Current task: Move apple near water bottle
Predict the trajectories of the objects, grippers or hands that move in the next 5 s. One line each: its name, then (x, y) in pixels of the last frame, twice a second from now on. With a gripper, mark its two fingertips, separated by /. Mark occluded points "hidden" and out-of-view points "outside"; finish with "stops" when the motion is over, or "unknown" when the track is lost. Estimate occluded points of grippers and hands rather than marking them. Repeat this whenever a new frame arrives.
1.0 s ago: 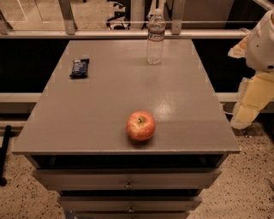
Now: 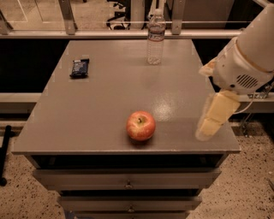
red apple: (141, 126) (141, 126) (141, 126) (141, 126) (141, 125) (141, 124) (143, 121) (150, 115) (162, 104) (172, 91) (176, 81)
robot gripper with yellow fingers: (202, 137)/(200, 71) (178, 143)/(181, 81) (160, 146)/(165, 87) (153, 151)/(159, 91) (148, 149)/(154, 100) (143, 143)/(148, 110) (144, 138)/(149, 111) (150, 132)/(155, 104) (163, 122)/(167, 93) (173, 109)/(177, 82) (177, 98)/(181, 72)

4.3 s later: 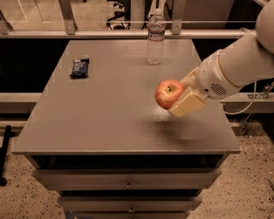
red apple: (170, 95) (175, 85) (179, 75) (181, 64) (178, 57) (176, 54) (171, 54) (167, 54) (166, 55) (167, 57) (170, 57)
robot gripper with yellow fingers: (172, 112)/(176, 85) (176, 102)/(180, 76) (179, 92)/(184, 66) (180, 80)/(185, 57) (177, 72)/(181, 51) (174, 67)/(178, 48) (169, 67)/(174, 49) (164, 66)/(169, 49) (163, 67)/(168, 50) (163, 68)/(168, 52) (161, 72)/(167, 51)

